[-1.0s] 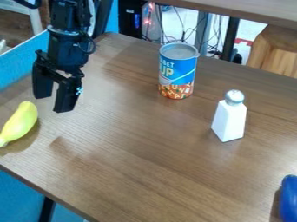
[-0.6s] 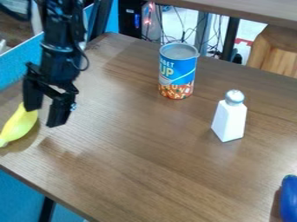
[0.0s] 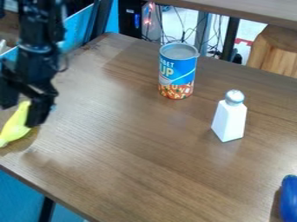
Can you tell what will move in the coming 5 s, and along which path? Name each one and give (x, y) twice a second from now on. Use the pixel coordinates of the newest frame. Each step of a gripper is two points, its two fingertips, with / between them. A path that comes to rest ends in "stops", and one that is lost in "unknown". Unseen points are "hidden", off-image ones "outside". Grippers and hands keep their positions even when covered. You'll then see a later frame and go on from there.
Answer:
yellow toy banana: (18, 124) (18, 124) (15, 123) (13, 121) (49, 137) (95, 157) (141, 177) (167, 179) (178, 187) (176, 187) (175, 186)
black robot gripper: (8, 107)/(34, 125) (1, 111)/(23, 125) (3, 114)/(25, 126) (6, 118)/(27, 127) (43, 134)/(59, 147) (88, 154)/(99, 171) (133, 173)/(138, 195) (160, 173)/(166, 195) (169, 182)/(177, 203) (153, 165)/(165, 189) (143, 155)/(158, 180)

